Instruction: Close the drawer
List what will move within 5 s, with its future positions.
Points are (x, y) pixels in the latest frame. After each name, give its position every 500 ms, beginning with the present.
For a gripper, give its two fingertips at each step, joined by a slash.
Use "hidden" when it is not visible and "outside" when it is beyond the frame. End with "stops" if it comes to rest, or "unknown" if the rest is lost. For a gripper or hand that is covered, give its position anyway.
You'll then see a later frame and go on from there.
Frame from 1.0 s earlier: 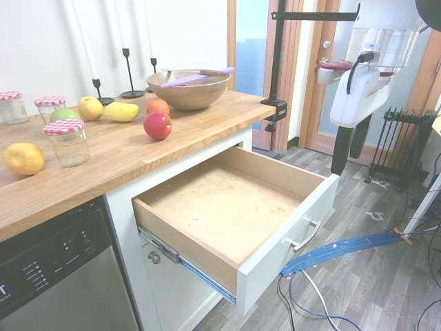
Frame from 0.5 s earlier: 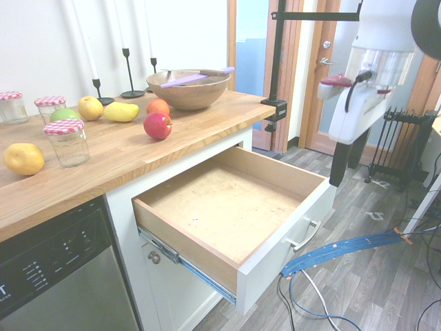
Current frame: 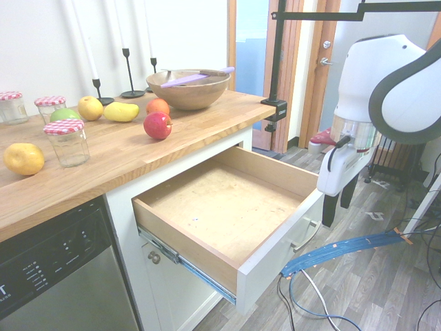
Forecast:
white-fronted wooden drawer: (231, 211) (231, 211) (231, 211) (231, 211) (223, 207) (215, 204) (203, 198) (185, 189) (170, 181) (168, 180) (165, 179)
robot gripper: (327, 226)/(345, 208) (320, 254)/(337, 234) (309, 263)/(324, 245) (309, 257)/(319, 245) (302, 247)/(309, 239) (294, 238)/(299, 233) (281, 226)/(284, 224) (259, 212)/(261, 210) (241, 202)/(244, 200) (246, 205)/(249, 203) (252, 208)/(254, 205)

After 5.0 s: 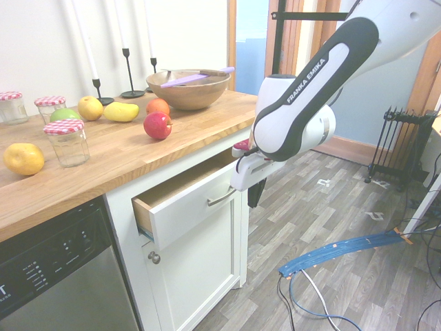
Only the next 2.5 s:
white-fronted wooden drawer: (165, 179) (165, 179) (163, 177) (156, 174) (152, 172) (149, 171)
robot gripper: (252, 208)/(254, 205) (238, 209)/(240, 207) (226, 206)/(229, 204) (218, 202)/(221, 200) (212, 199)/(214, 197) (209, 196)/(211, 194)

